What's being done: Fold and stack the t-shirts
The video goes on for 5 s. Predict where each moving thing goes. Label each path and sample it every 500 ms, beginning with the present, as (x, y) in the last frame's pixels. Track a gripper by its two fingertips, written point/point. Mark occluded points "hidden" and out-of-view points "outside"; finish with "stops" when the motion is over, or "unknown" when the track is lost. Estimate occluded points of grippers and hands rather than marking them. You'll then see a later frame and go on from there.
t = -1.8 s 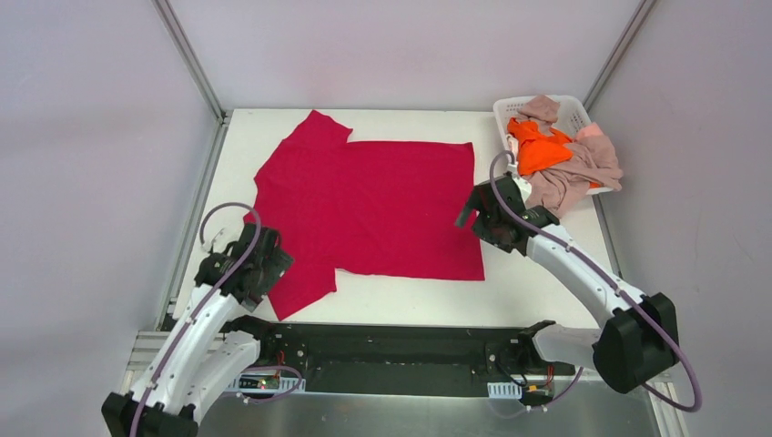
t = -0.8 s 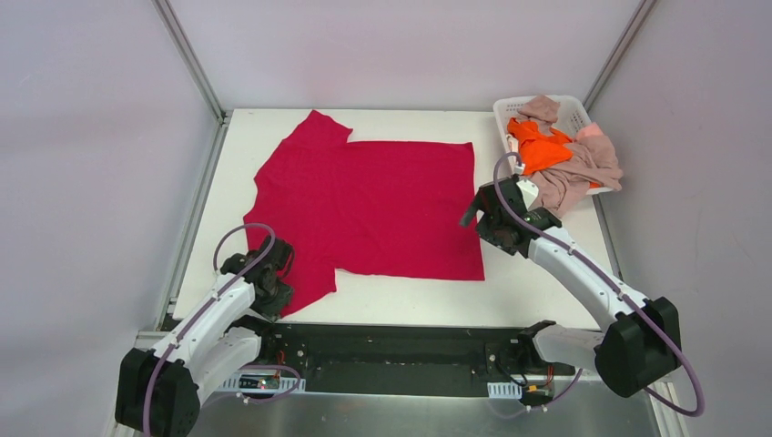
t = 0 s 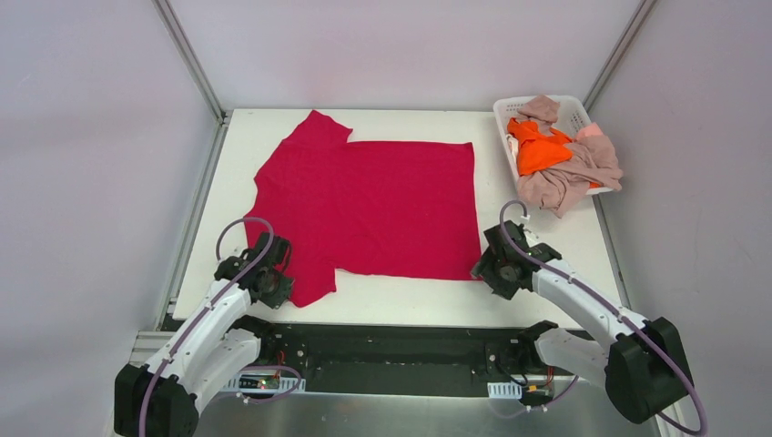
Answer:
red t-shirt: (357, 210) (357, 209) (358, 199) (358, 190) (358, 184) (358, 182) (358, 181) (358, 180) (358, 180) (359, 181) (360, 190)
robot's left gripper: (284, 296)/(285, 296) (286, 288)/(287, 288) (295, 237)/(296, 237) (288, 194)/(288, 194) (290, 176)/(290, 175) (284, 168)/(285, 168) (284, 168)/(285, 167) (264, 181)/(288, 159) (279, 217)/(303, 194) (278, 222)/(301, 199) (277, 224)/(300, 201)
robot's right gripper: (476, 277)/(493, 289) (476, 272)/(477, 273) (472, 247)/(472, 247) (474, 218)/(474, 218) (477, 201)/(477, 201) (476, 199)/(476, 199) (474, 191)/(475, 191) (455, 181)/(482, 198) (426, 189)/(453, 204) (433, 166)/(458, 183) (441, 188)/(466, 205)

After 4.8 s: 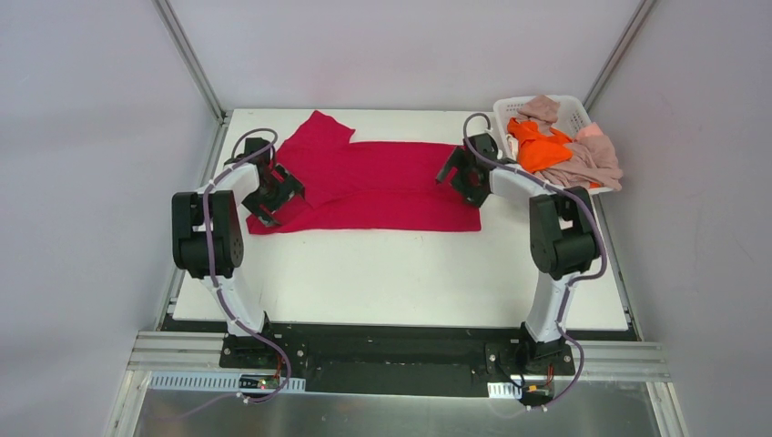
red t-shirt: (359, 182) (361, 199) (360, 238) stops
robot's left gripper: (278, 223)/(301, 200) (273, 239)/(297, 215) (261, 293)/(284, 264) (292, 272)/(319, 248) (299, 268)/(325, 245) (305, 248)/(330, 225) (309, 213)/(336, 194) (291, 255)/(319, 235) (298, 229)/(324, 209) (297, 209)/(324, 190) (280, 189)/(310, 171)
robot's right gripper: (439, 182)/(464, 199) (445, 200)/(470, 218) (455, 249)/(482, 267) (436, 241)/(465, 256) (424, 254)/(453, 266) (424, 254)/(454, 266) (425, 253)/(455, 265) (425, 253)/(455, 265) (425, 253)/(455, 265) (426, 254)/(457, 265) (438, 222)/(469, 235)

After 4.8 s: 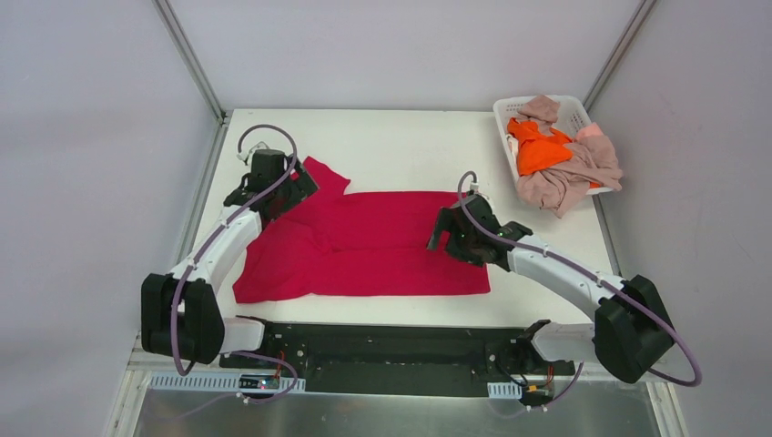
red t-shirt: (359, 241) (359, 241) (359, 241) (359, 241) (359, 241) (359, 241) (359, 241) (360, 242) (362, 247) (363, 253) (363, 257)
robot's left gripper: (285, 205)/(314, 186) (285, 141)/(314, 129) (300, 160)/(316, 156) (309, 162)/(310, 162) (311, 163)/(312, 163) (310, 160)/(311, 160) (309, 162)/(309, 162) (300, 174)/(301, 173) (290, 205)/(291, 205) (277, 228)/(278, 228) (276, 251)/(276, 250)
robot's right gripper: (428, 245)/(459, 256) (453, 193)/(483, 210) (452, 195)/(482, 210) (453, 195)/(483, 210) (457, 184)/(482, 194) (467, 187)/(484, 193) (472, 189)/(472, 189) (471, 191)/(471, 191) (475, 200)/(475, 200) (480, 201)/(480, 201) (482, 214)/(482, 214)

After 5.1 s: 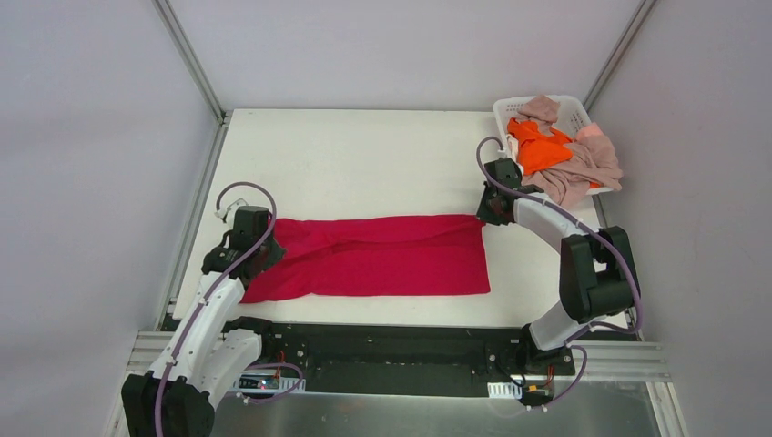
red t-shirt: (363, 257) (363, 257) (363, 257) (363, 257) (363, 257) (363, 257) (363, 257) (363, 257) (365, 244) (378, 218) (385, 210)
robot's left gripper: (276, 253)/(276, 252) (266, 274)/(291, 253) (293, 249)/(320, 229) (313, 253)/(342, 239) (316, 264)/(348, 257) (318, 243)/(351, 231) (333, 254)/(364, 242) (306, 252)/(336, 236) (292, 238)/(316, 215) (335, 153)/(355, 133) (376, 135)/(393, 115)
robot's right gripper: (484, 218)/(484, 218) (481, 222)/(500, 229) (431, 220)/(460, 230) (426, 249)/(455, 259) (429, 247)/(458, 256) (430, 238)/(460, 247) (432, 233)/(463, 242) (427, 222)/(458, 231) (424, 227)/(454, 234) (403, 260)/(433, 265) (369, 281)/(399, 281)

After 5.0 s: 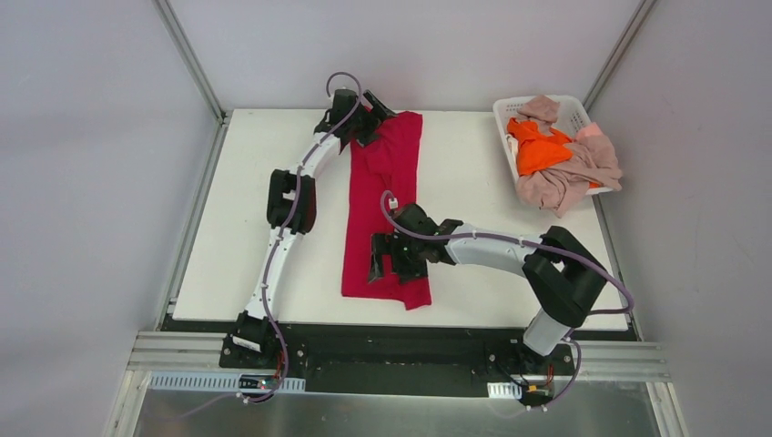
robot's left gripper: (377, 135)/(394, 115) (372, 135)/(393, 118) (336, 203)/(368, 193) (312, 269)/(343, 256) (313, 273)/(343, 260) (317, 273)/(346, 260) (321, 274)/(349, 261) (322, 279)/(350, 266) (327, 280)/(351, 270) (343, 281)/(348, 279) (348, 293)/(348, 293)
robot's right gripper: (369, 280)/(399, 281) (378, 264)/(410, 264) (390, 291)/(410, 287) (397, 293)/(409, 290) (404, 292)/(408, 291) (405, 290)/(405, 290) (392, 286)/(392, 286) (379, 288)/(395, 287) (389, 268)/(420, 273) (414, 286)/(422, 289) (412, 301)/(412, 301)

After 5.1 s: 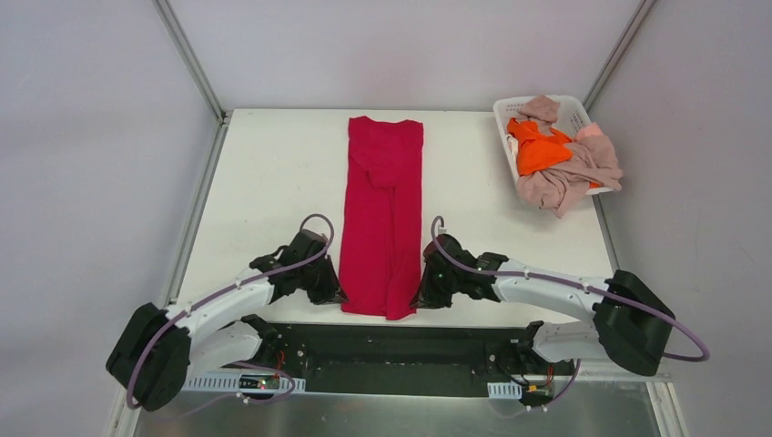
red t-shirt: (382, 218) (383, 197) (384, 185) stops
robot's left gripper: (347, 298)/(347, 298) (357, 253)/(357, 252) (351, 199)/(352, 198) (355, 186)/(355, 185) (351, 188)/(356, 186) (326, 187)/(353, 171) (299, 233)/(328, 216) (291, 231)/(320, 213) (295, 236)/(324, 218) (325, 243)/(347, 231) (341, 231)/(345, 228)
robot's right gripper: (412, 305)/(412, 305) (410, 265)/(410, 265) (414, 206)/(414, 206) (416, 194)/(416, 194) (417, 190)/(417, 190) (413, 177)/(439, 193) (362, 214)/(390, 219) (360, 191)/(388, 196) (372, 149)/(398, 156) (415, 209)/(442, 221) (415, 230)/(427, 238)

